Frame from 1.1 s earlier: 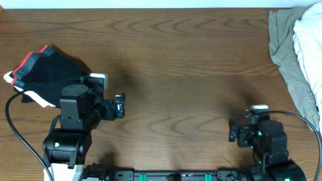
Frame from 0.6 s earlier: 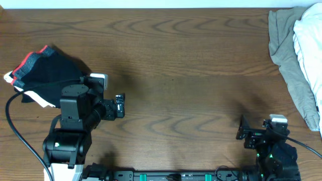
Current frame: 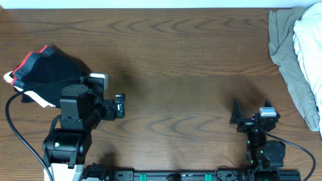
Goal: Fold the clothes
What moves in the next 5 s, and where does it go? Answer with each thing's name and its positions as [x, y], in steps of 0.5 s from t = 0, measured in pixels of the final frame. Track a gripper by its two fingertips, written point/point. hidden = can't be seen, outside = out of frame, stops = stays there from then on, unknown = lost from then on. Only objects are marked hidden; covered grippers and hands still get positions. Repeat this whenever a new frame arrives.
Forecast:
robot's left gripper: [98, 92]/[125, 95] [98, 92]/[125, 95] [98, 92]/[125, 95] [96, 95]/[124, 98] [97, 119]/[123, 123] [102, 114]/[127, 118] [90, 102]/[117, 102] [91, 102]/[117, 103] stops

